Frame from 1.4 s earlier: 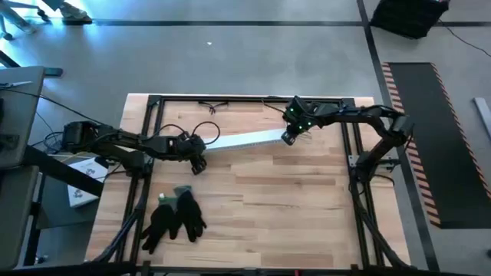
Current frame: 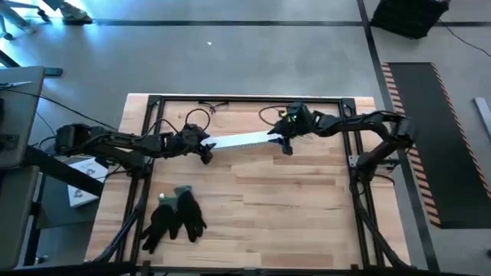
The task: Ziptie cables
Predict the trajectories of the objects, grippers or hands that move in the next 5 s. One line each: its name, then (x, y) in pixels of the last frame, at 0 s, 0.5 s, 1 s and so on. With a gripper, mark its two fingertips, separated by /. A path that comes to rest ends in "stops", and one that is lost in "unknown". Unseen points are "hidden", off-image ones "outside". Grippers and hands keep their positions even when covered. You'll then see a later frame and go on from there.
left gripper: (211, 136)/(216, 144) (205, 134)/(210, 143) (199, 133)/(203, 141) (193, 131)/(196, 140) (188, 131)/(191, 139) (192, 136)/(194, 144) (193, 137)/(195, 146) (194, 143)/(195, 152) (195, 149)/(194, 158) stops
right gripper: (267, 133)/(268, 141) (278, 133)/(278, 143) (289, 132)/(288, 145) (300, 132)/(298, 146) (307, 133)/(305, 146) (310, 132)/(306, 144) (309, 135)/(305, 147) (307, 137)/(304, 150) stops

